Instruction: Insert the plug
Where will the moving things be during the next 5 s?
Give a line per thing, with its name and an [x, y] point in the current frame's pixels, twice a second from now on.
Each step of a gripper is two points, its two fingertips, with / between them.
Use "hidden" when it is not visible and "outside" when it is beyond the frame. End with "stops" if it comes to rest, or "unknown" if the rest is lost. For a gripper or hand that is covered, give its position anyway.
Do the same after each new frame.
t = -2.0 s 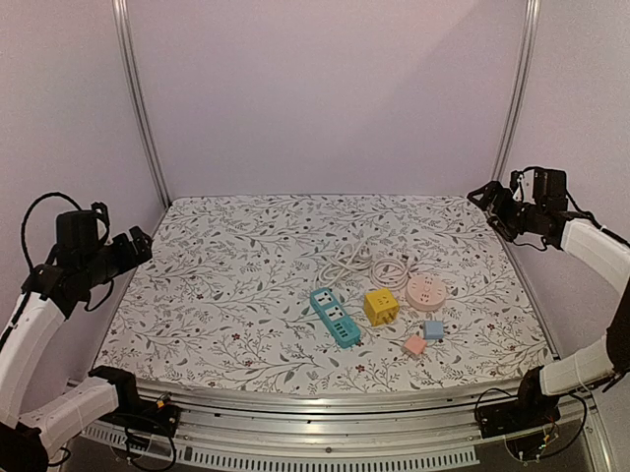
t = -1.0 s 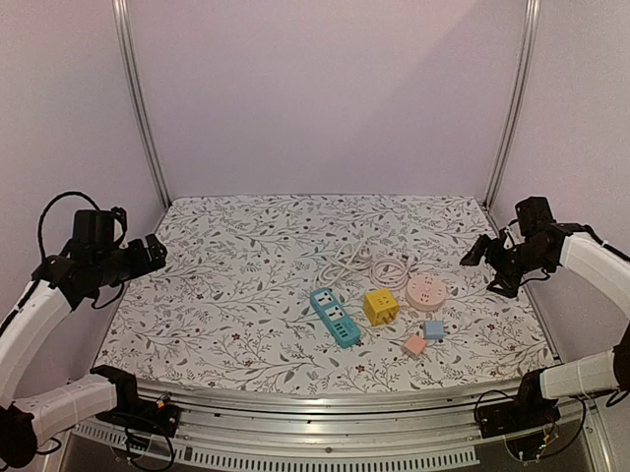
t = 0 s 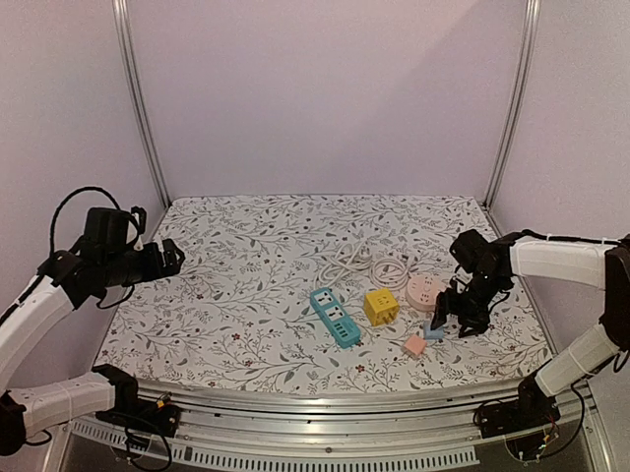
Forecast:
light blue plug adapter: [433, 329] [433, 329] [433, 329] [433, 329] [433, 329] [422, 313] [394, 286] [375, 274] [361, 270] stops
robot's left gripper: [150, 265]/[184, 256] [151, 266]/[186, 258] [152, 266]/[188, 259] [154, 267]/[190, 262] [155, 268]/[192, 264] [165, 267]/[200, 265] [188, 249]/[217, 249] [247, 230]/[277, 250] [315, 242]/[335, 287] [341, 245]/[353, 287] [349, 252]/[358, 286]
robot's right gripper: [432, 327]/[458, 335] [424, 324]/[449, 329] [426, 324]/[447, 327] [424, 328]/[443, 329] [426, 328]/[442, 329] [414, 301]/[429, 303] [389, 280]/[404, 284] [371, 271]/[383, 277] [360, 268]/[370, 275] stops

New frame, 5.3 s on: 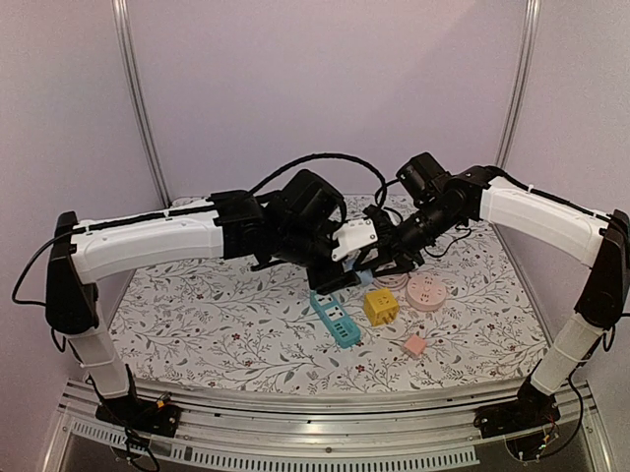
light blue plug adapter: [359, 271] [360, 271] [357, 273] [341, 266] [320, 269] hidden hidden hidden hidden hidden hidden
robot's left gripper: [350, 253]/[358, 284] [356, 262]/[361, 282] [355, 261]/[361, 281] [335, 264]/[344, 280] [311, 269]/[323, 275] [295, 267]/[308, 279] [310, 273]/[321, 286] [319, 285]/[330, 297] [318, 284]/[329, 296] [321, 283]/[332, 295] [314, 283]/[324, 295]
robot's right gripper: [356, 269]/[368, 275] [357, 270]/[369, 275] [354, 268]/[377, 277] [394, 245]/[429, 256] [407, 242]/[439, 252] [419, 243]/[454, 256] [428, 257]/[462, 269] [434, 262]/[467, 274] [429, 267]/[462, 276] stops

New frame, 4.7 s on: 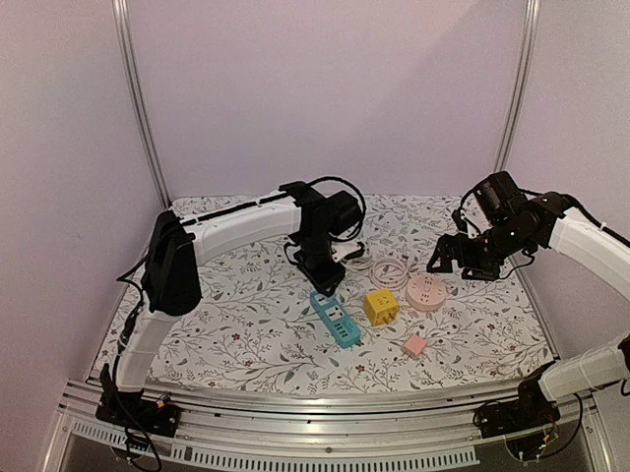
teal power strip: [335, 318] [332, 319] [318, 330] [303, 338] stops
white power strip cord: [345, 264] [344, 264] [332, 270] [318, 276] stops
robot's left gripper: [317, 283]/[328, 295] [315, 283]/[325, 295] [301, 293]/[310, 307] [285, 306]/[294, 319] [288, 305]/[298, 319] [288, 305]/[297, 318] [287, 303]/[296, 316] [283, 291]/[303, 316] [283, 250]/[311, 278] [268, 213]/[304, 239] [272, 203]/[314, 218]
robot's right gripper: [428, 269]/[461, 276] [428, 270]/[461, 275] [428, 270]/[461, 275] [427, 271]/[460, 277] [425, 276]/[458, 281] [423, 277]/[456, 280] [423, 276]/[456, 280] [424, 273]/[458, 277] [427, 288]/[461, 292] [427, 310]/[461, 317] [434, 303]/[469, 309]

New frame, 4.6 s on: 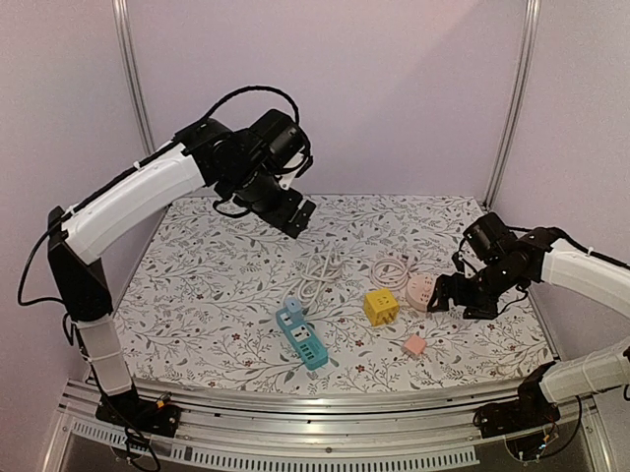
pink plug adapter: [414, 345] [414, 345] [414, 345] hidden hidden hidden [430, 352] [433, 351] [433, 351] hidden hidden
robot's left gripper: [265, 205]/[304, 227] [293, 214]/[336, 236] [375, 279]/[409, 311] [391, 323]/[419, 353] [392, 341]/[418, 365] [400, 347]/[415, 361] [407, 355]/[407, 355] [411, 340]/[413, 341] [418, 334]/[437, 355] [418, 341]/[435, 359] [424, 339]/[442, 357]
robot's right gripper: [429, 308]/[463, 316] [434, 296]/[469, 302] [448, 263]/[485, 273] [473, 261]/[510, 275] [470, 272]/[506, 286] [468, 273]/[503, 287] [468, 272]/[503, 287] [466, 271]/[500, 287] [463, 281]/[497, 297] [463, 283]/[497, 301] [463, 287]/[497, 304]

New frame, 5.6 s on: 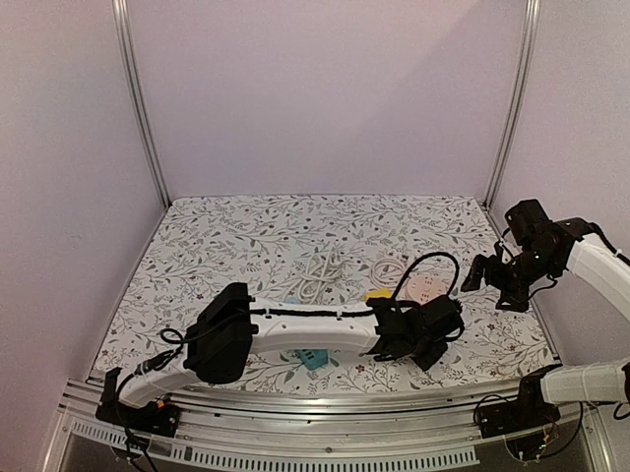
robot's left gripper: [422, 338]/[434, 349] [411, 325]/[425, 335] [421, 290]/[437, 296] [422, 277]/[439, 282] [423, 265]/[441, 269] [424, 264]/[441, 269] [394, 258]/[434, 277] [368, 256]/[394, 299] [388, 261]/[397, 316] [397, 266]/[398, 320] [399, 273]/[397, 323]
robot's right gripper: [463, 288]/[496, 305] [460, 279]/[492, 299] [443, 253]/[467, 280] [432, 261]/[451, 291] [430, 264]/[440, 285] [432, 266]/[436, 276] [437, 263]/[442, 272] [437, 271]/[443, 278] [416, 282]/[421, 288] [403, 277]/[408, 283] [405, 276]/[410, 282]

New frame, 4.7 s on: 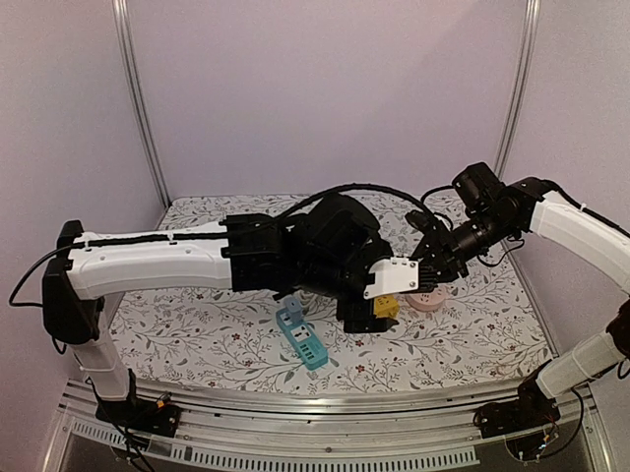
pink plug adapter: hidden [408, 285] [409, 287] [409, 287] [406, 281] [405, 275] [406, 274] [407, 272] [408, 273] [405, 273] [398, 271]
robot's left gripper: [397, 272]/[396, 324] [402, 270]/[400, 316] [405, 273]/[403, 313] [405, 277]/[404, 301] [395, 272]/[402, 294] [394, 268]/[404, 287] [393, 268]/[405, 287] [395, 266]/[407, 284] [396, 267]/[409, 287] [362, 251]/[392, 295] [292, 252]/[323, 276]
robot's right gripper: [403, 276]/[407, 282] [407, 276]/[412, 282] [405, 284]/[409, 289] [405, 284]/[411, 291] [401, 266]/[414, 278] [401, 265]/[412, 274] [401, 265]/[411, 274] [400, 268]/[410, 278] [401, 271]/[407, 276] [402, 266]/[409, 270] [391, 269]/[399, 272]

